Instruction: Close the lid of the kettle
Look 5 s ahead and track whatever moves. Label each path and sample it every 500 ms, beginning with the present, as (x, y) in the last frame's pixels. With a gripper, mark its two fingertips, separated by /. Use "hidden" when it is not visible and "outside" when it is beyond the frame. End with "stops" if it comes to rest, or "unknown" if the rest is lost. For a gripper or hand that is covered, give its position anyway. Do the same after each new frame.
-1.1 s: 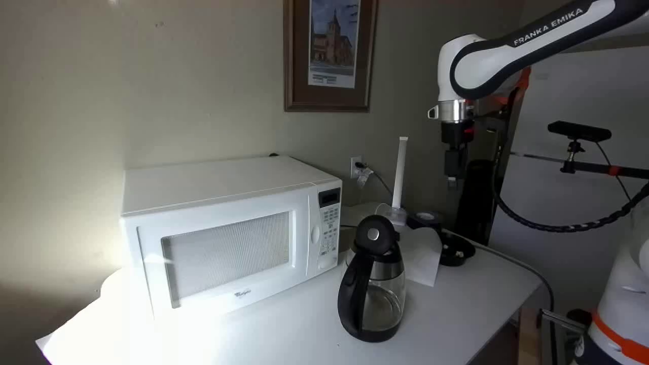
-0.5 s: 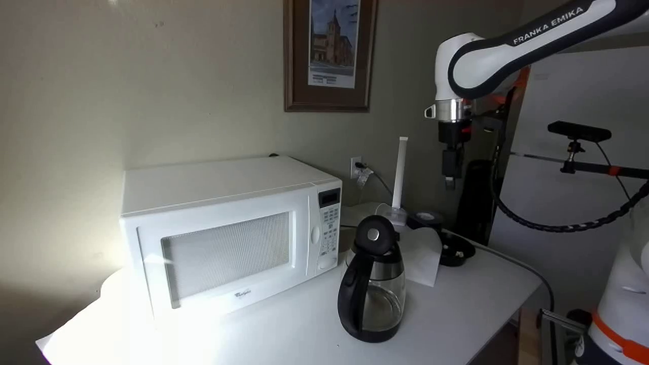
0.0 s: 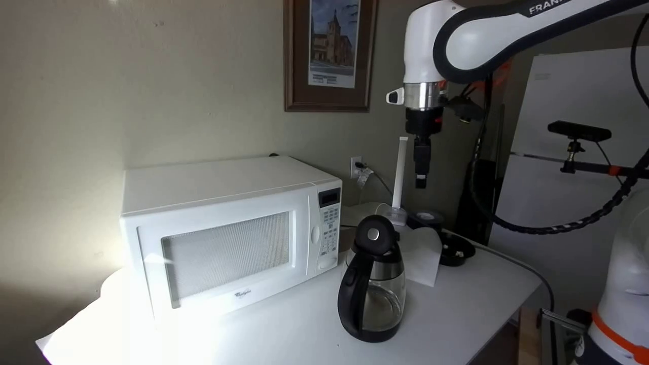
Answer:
gripper: (420, 172)/(421, 187) (396, 179)/(399, 196) (381, 190)/(383, 206) (378, 208)/(379, 214) (378, 217)/(378, 217) (376, 221)/(376, 221) (377, 226)/(377, 226) (379, 235)/(379, 235) (379, 234)/(379, 234) (377, 225)/(377, 225) (378, 207)/(377, 216)

